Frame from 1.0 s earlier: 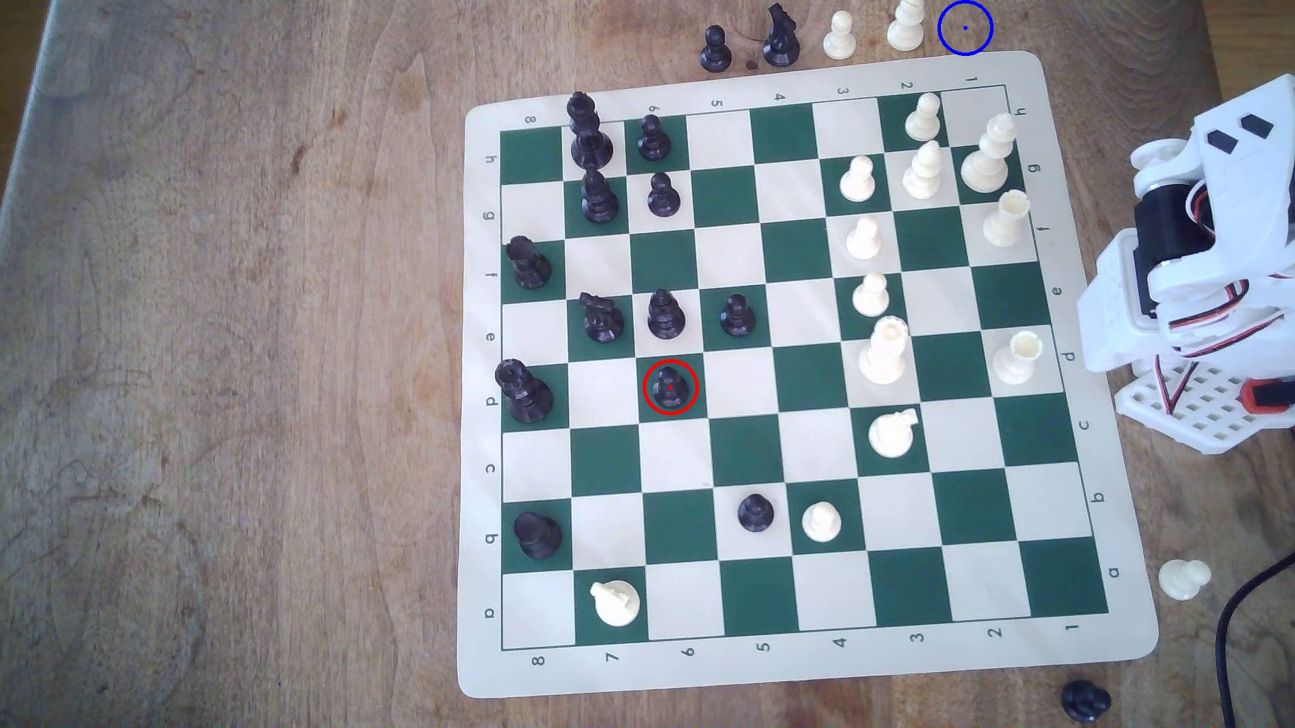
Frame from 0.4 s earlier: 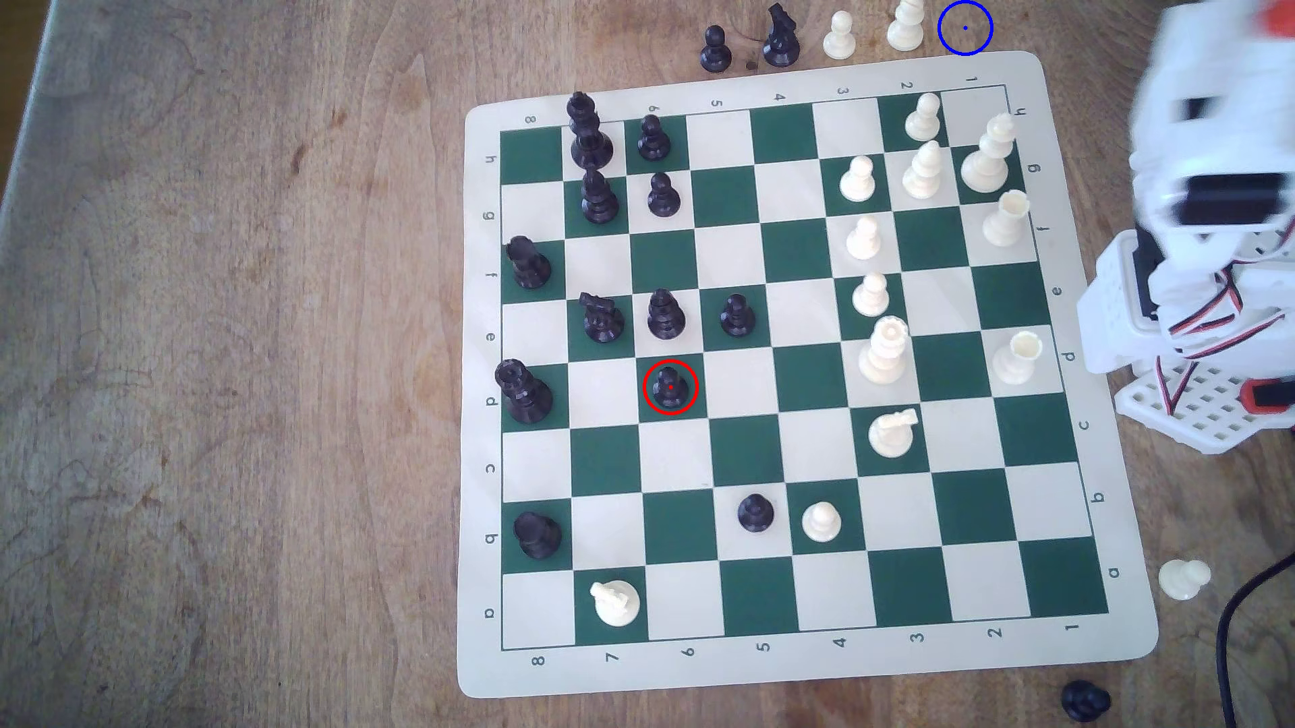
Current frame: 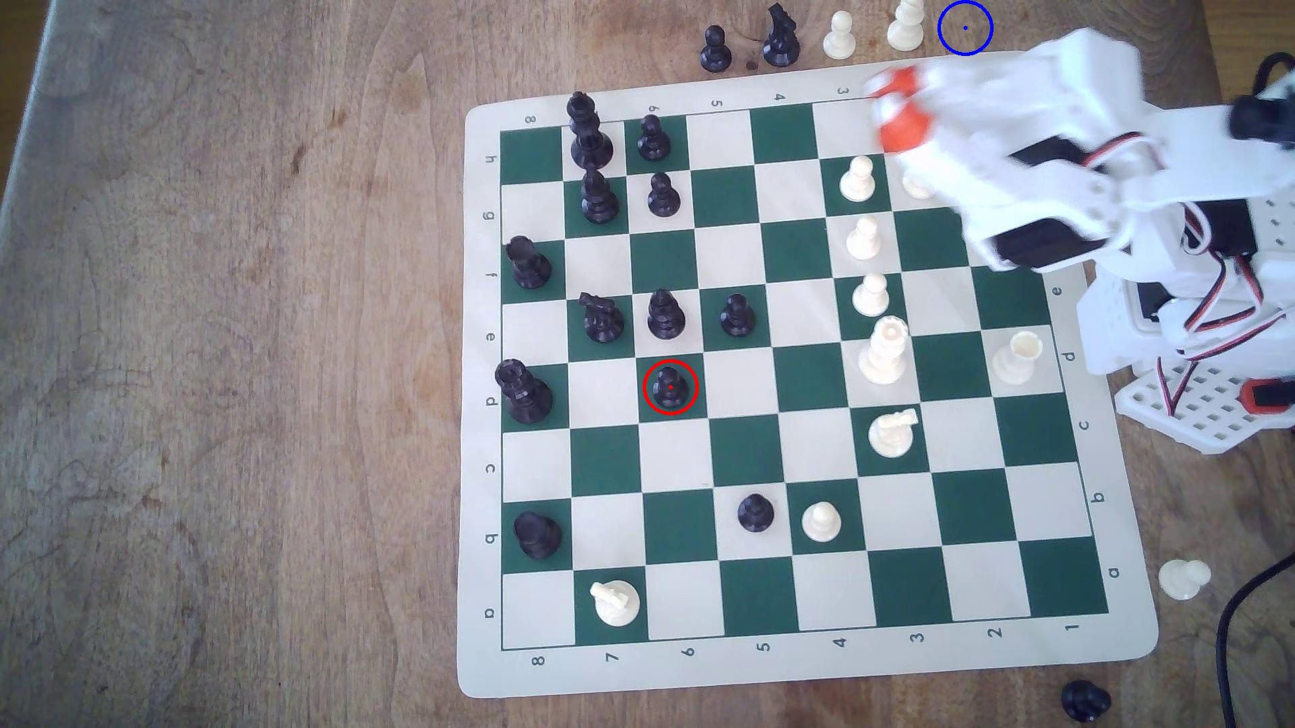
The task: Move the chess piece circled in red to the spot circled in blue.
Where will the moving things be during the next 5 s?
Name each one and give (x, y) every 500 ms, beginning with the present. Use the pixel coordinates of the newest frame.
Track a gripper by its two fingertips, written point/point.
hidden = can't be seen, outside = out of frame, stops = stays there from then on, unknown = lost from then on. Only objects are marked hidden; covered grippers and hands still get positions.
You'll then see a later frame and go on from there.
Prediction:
gripper: (855, 142)/(855, 141) (750, 249)/(748, 235) (711, 321)/(705, 292) (703, 348)/(698, 313) (682, 396)/(679, 361) (676, 394)/(672, 362) (651, 410)/(648, 382) (652, 406)/(651, 392) (657, 377)/(656, 366) (787, 18)/(793, 8) outside

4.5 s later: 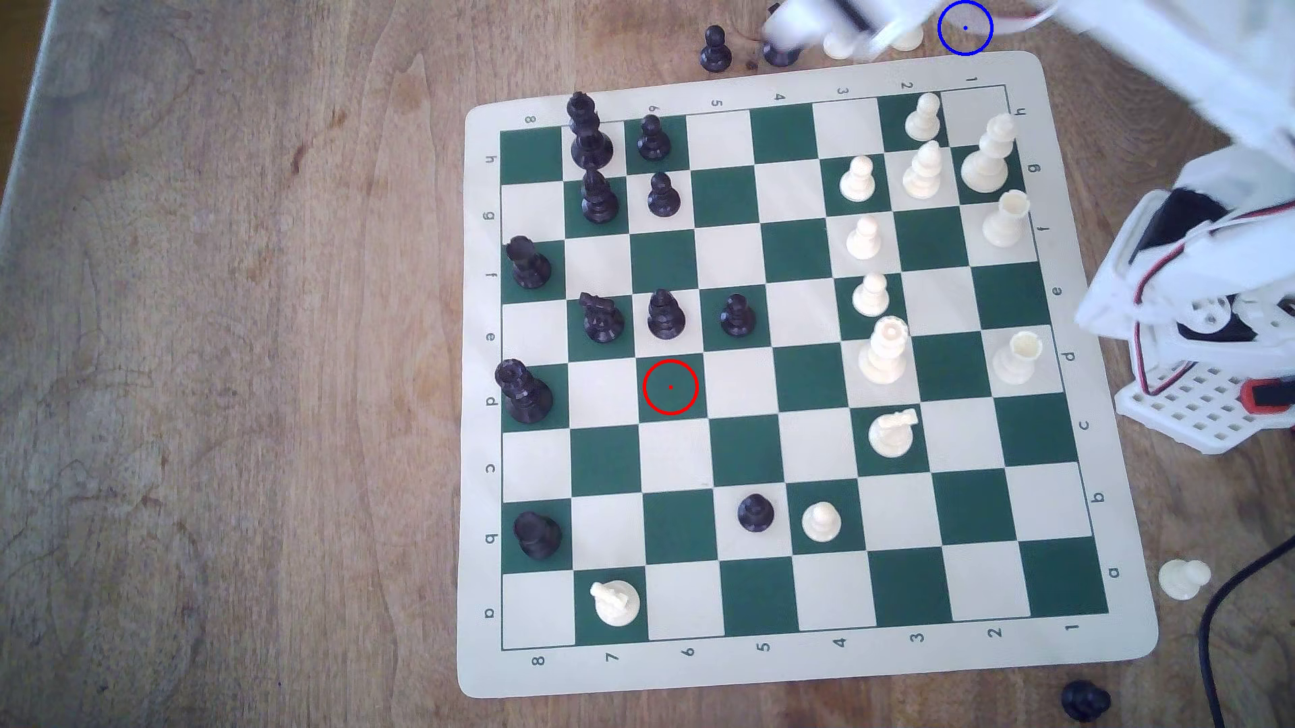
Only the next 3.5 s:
gripper: (787, 18)/(793, 8) outside outside outside (951, 6)/outside outside (953, 1)/outside outside

